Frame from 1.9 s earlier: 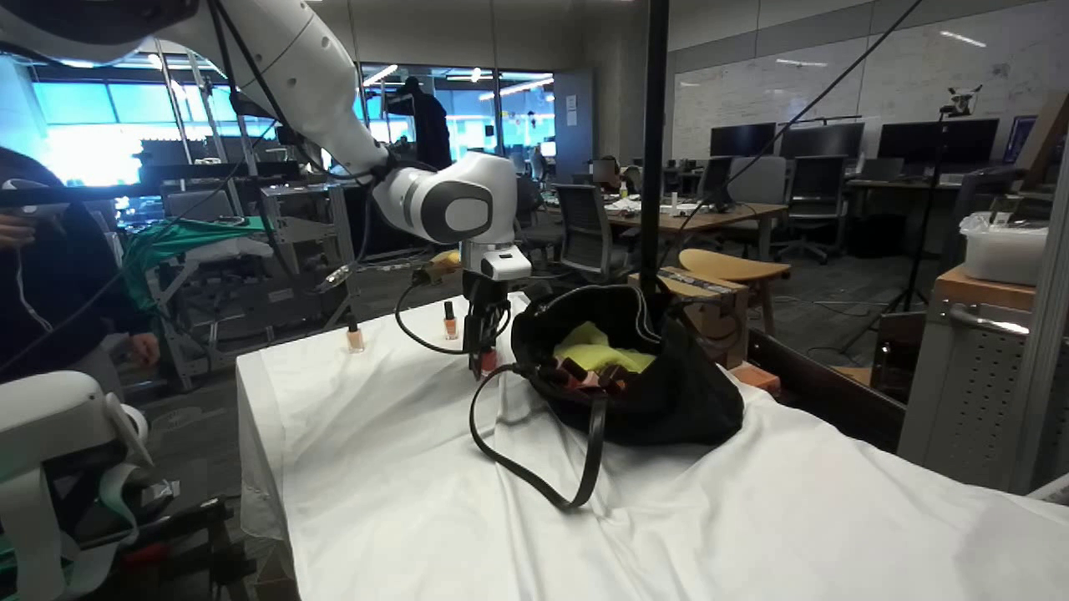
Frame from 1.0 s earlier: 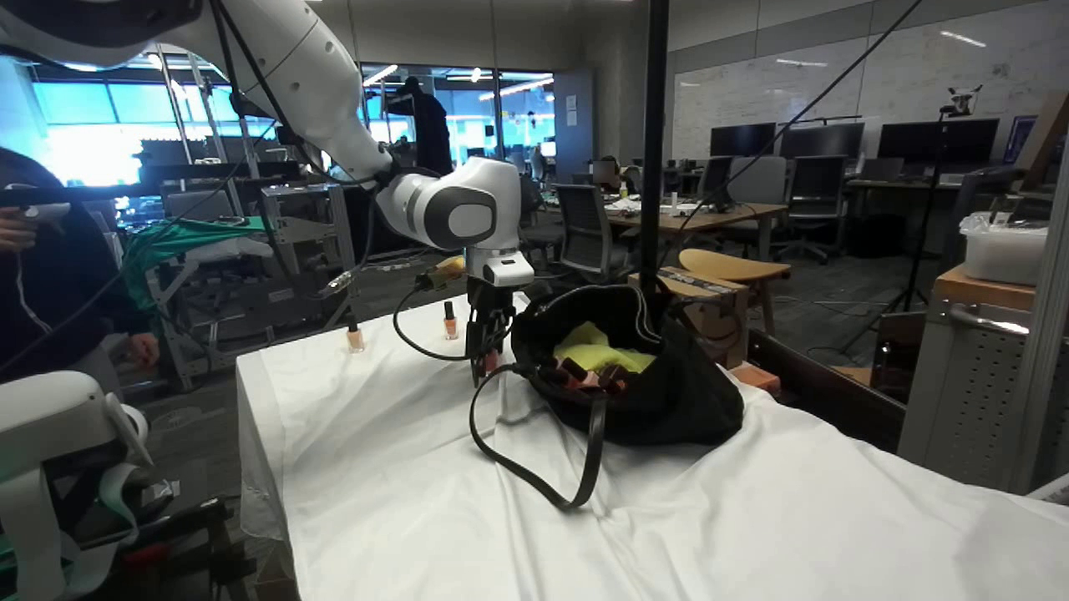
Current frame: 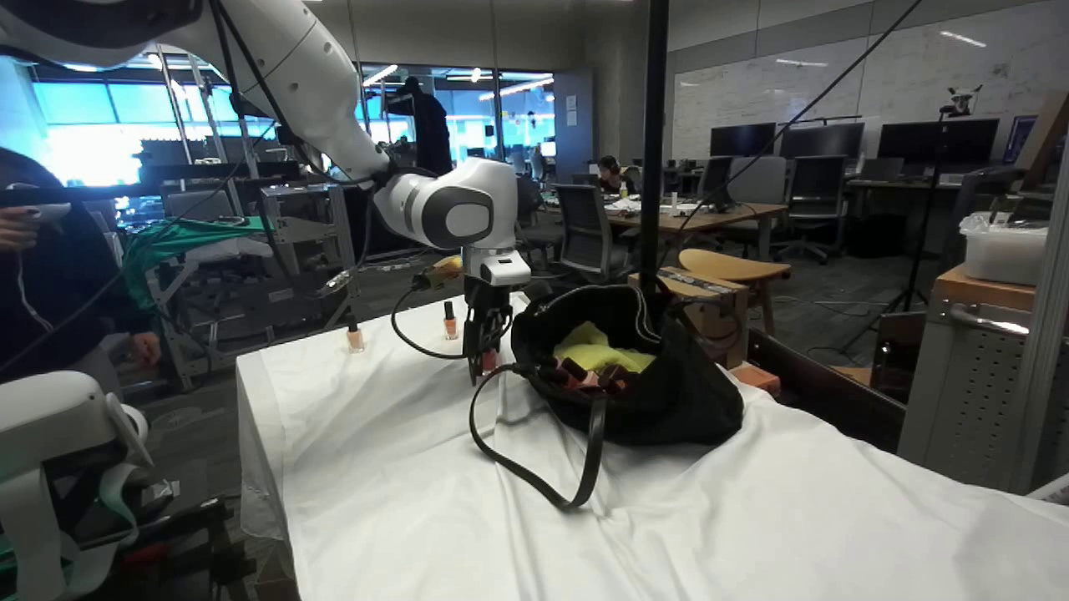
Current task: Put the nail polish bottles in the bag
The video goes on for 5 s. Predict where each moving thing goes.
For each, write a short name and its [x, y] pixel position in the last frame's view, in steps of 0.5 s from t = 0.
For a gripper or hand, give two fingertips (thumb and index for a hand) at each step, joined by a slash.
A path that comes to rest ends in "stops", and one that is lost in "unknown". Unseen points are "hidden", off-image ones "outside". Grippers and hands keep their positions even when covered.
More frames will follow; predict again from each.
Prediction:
red nail polish bottle: [488, 356] [487, 356] [485, 354] [484, 354] [484, 339] [495, 317] [540, 299] [576, 318] [589, 338] [601, 358] [610, 372]
human hand on the left: [30, 210]/[40, 225] [28, 211]/[34, 229] [15, 213]/[22, 229] outside outside outside outside [5, 212]/[12, 229] outside outside outside
human hand on the right: [139, 359]/[152, 364] [139, 359]/[152, 364] [137, 362]/[150, 367] [135, 367]/[147, 373] [118, 370]/[129, 377] [101, 371]/[113, 377] [95, 366]/[109, 372] [94, 362]/[109, 368] [87, 363]/[102, 368] [79, 365]/[95, 370] [65, 366]/[82, 370]
gripper: [478, 374]/[494, 352] [477, 372]/[488, 356] [475, 369]/[481, 360] [475, 373]/[480, 363] [474, 361]/[479, 351] [488, 342]/[492, 332] [534, 321]/[535, 311] [566, 332]/[565, 322] [614, 363]/[612, 351] [614, 354]/[606, 332] [585, 340]/[572, 320]

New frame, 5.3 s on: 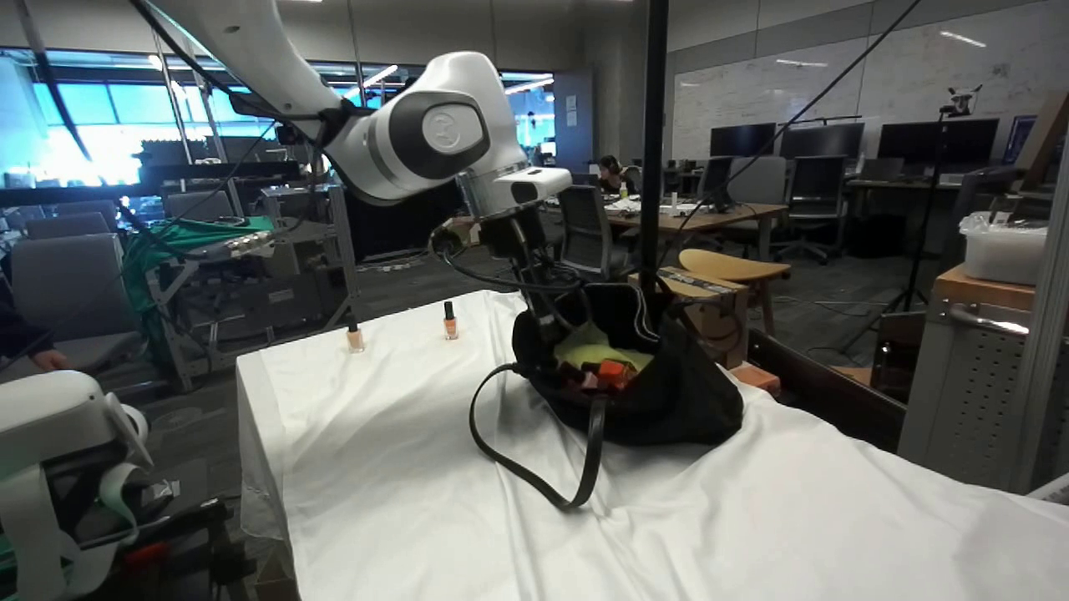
human hand on the left: outside outside outside outside outside [11, 137]/[14, 159] [19, 137]/[22, 159] [25, 136]/[30, 157] [31, 140]/[36, 159] [35, 142]/[40, 161] [39, 147]/[43, 166]
gripper: [554, 338]/[540, 319] [478, 333]/[462, 319] [425, 327]/[406, 317] [391, 328]/[369, 321] [385, 332]/[364, 323] [373, 326]/[356, 309] [364, 327]/[348, 308] [356, 325]/[339, 307] stops

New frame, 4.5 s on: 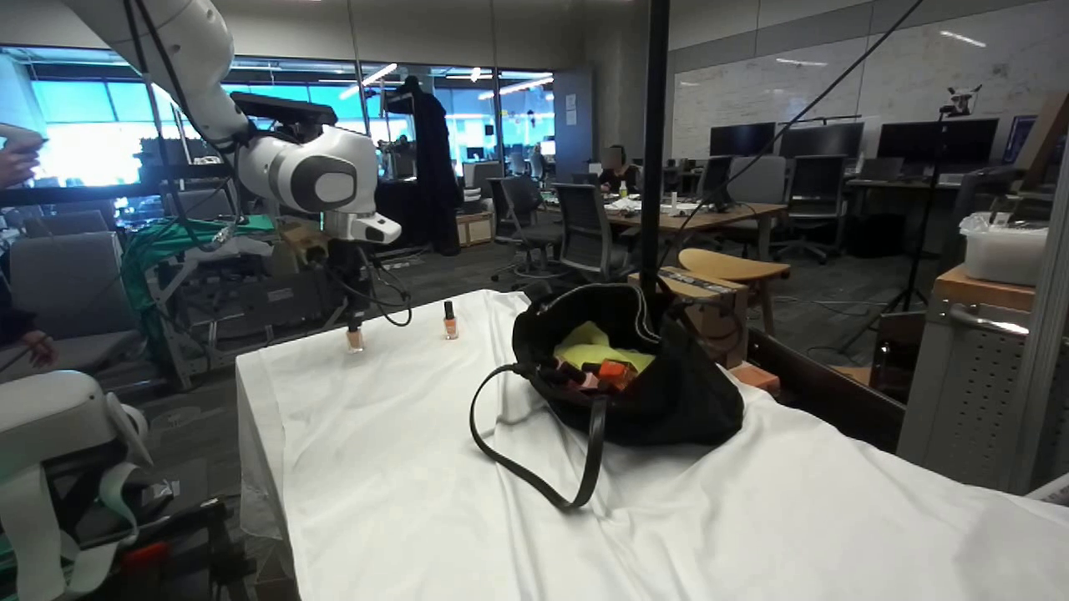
gripper: [356, 325]/[339, 306] [356, 325]/[337, 307] [356, 330]/[338, 311] [355, 335]/[336, 318] [355, 338]/[336, 322] [357, 339]/[338, 323] [359, 344]/[340, 329] [358, 345]/[340, 330] [358, 345]/[340, 330] [356, 347]/[344, 337] [357, 347]/[349, 341]

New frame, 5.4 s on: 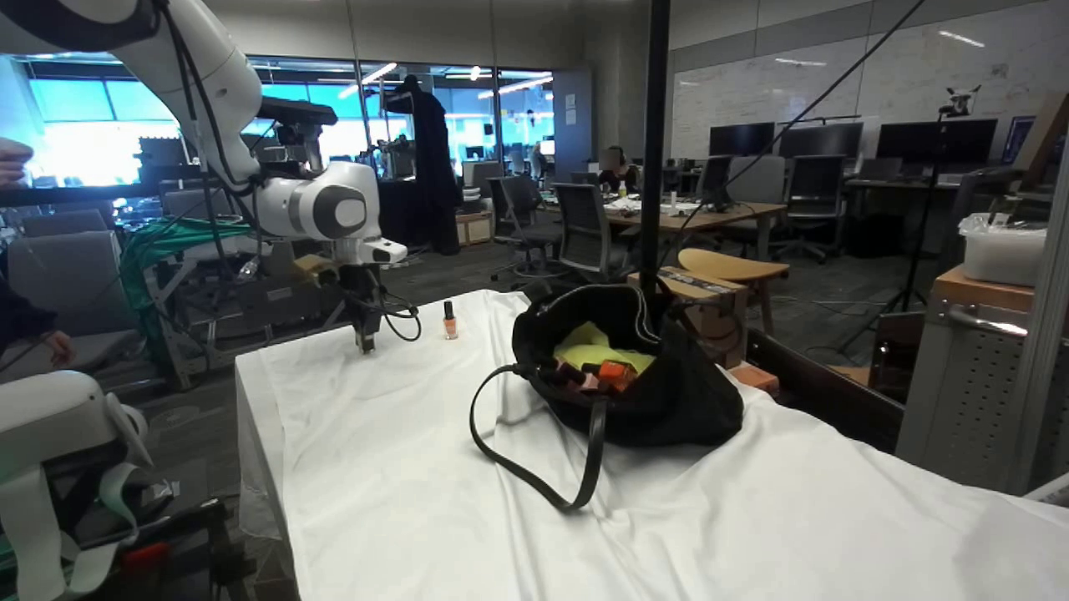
beige nail polish bottle: [366, 336] [395, 331] [426, 309] [464, 283] [505, 275] [535, 275] [565, 291] [576, 318] [571, 357] stops
gripper: [370, 348]/[362, 342] [399, 344]/[392, 339] [431, 321]/[425, 316] [471, 295]/[464, 290] [513, 288]/[507, 283] [543, 288]/[536, 283] [575, 308]/[568, 302] [587, 312]/[578, 303] [590, 306]/[573, 293] [569, 295]/[554, 286] [516, 290]/[509, 288]

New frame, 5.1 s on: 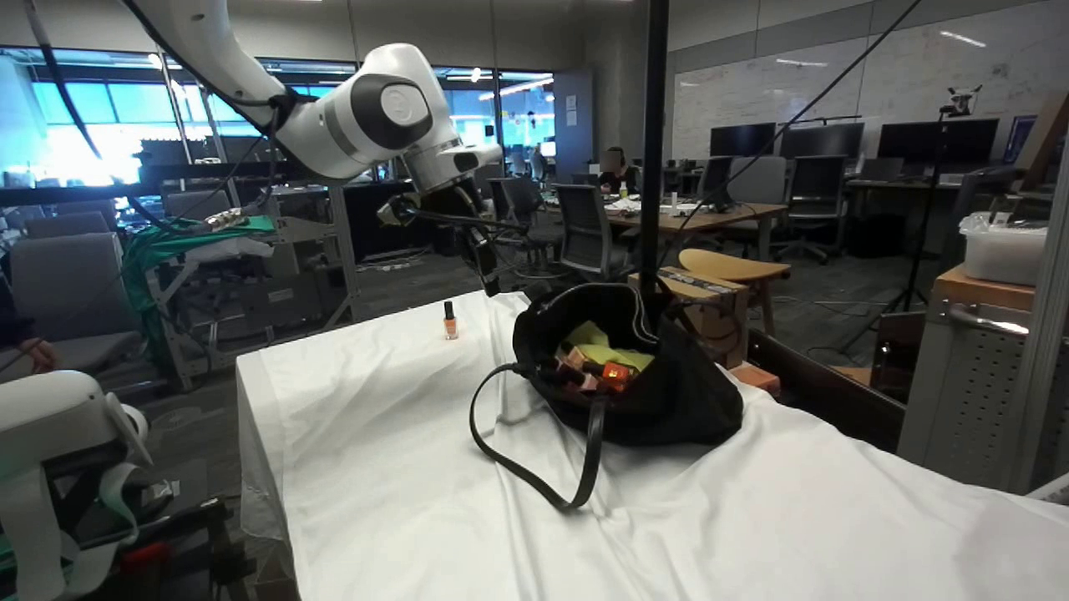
human hand on the left: outside [17, 139]/[20, 159] [45, 145]/[52, 162] [68, 144]/[73, 164] [80, 154]/[85, 174] [89, 163]/[94, 182] [98, 173]/[103, 190] [107, 180]/[112, 200] [109, 182]/[114, 202] [111, 191]/[116, 206] [113, 200]/[118, 211]
human hand on the right: [37, 364]/[52, 369] [49, 359]/[64, 364] [57, 356]/[72, 362] [61, 352]/[76, 359] [67, 349]/[82, 356] [69, 348]/[84, 355] stops
gripper: [499, 294]/[494, 292] [452, 315]/[449, 314] [438, 325]/[433, 323] [441, 321]/[423, 314] [444, 312]/[422, 297] [441, 314]/[423, 297] [441, 317]/[426, 299] [449, 327]/[436, 310] [452, 328]/[441, 312] stops

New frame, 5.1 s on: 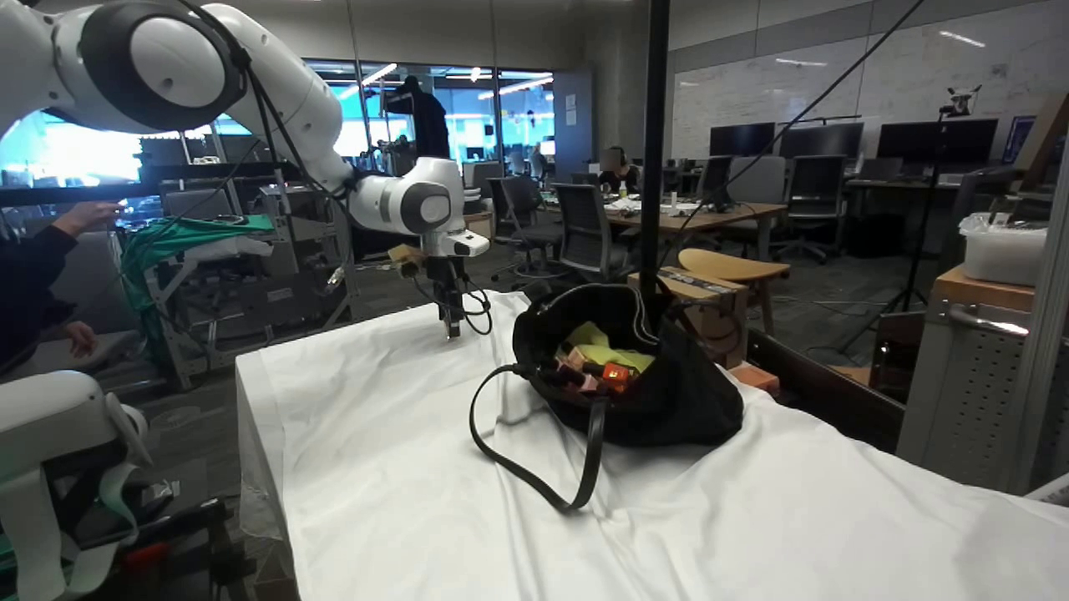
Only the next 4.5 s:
peach nail polish bottle: [451, 322] [453, 322] [455, 324] [458, 325] [465, 316] [478, 296] [497, 279] [520, 266] [540, 264] [557, 278]
human hand on the left: [114, 202]/[119, 212] [120, 201]/[125, 210] [111, 190]/[117, 205] [91, 171]/[97, 192] [48, 141]/[54, 164] outside outside outside outside [13, 149]/[17, 174]
gripper: [456, 335]/[445, 320] [457, 335]/[448, 321] [459, 335]/[454, 328] [463, 337]/[459, 331] [472, 328]/[467, 323] [485, 307]/[479, 302] [502, 289]/[498, 285] [528, 273]/[524, 270] [551, 273]/[548, 269] [564, 287]/[562, 283]

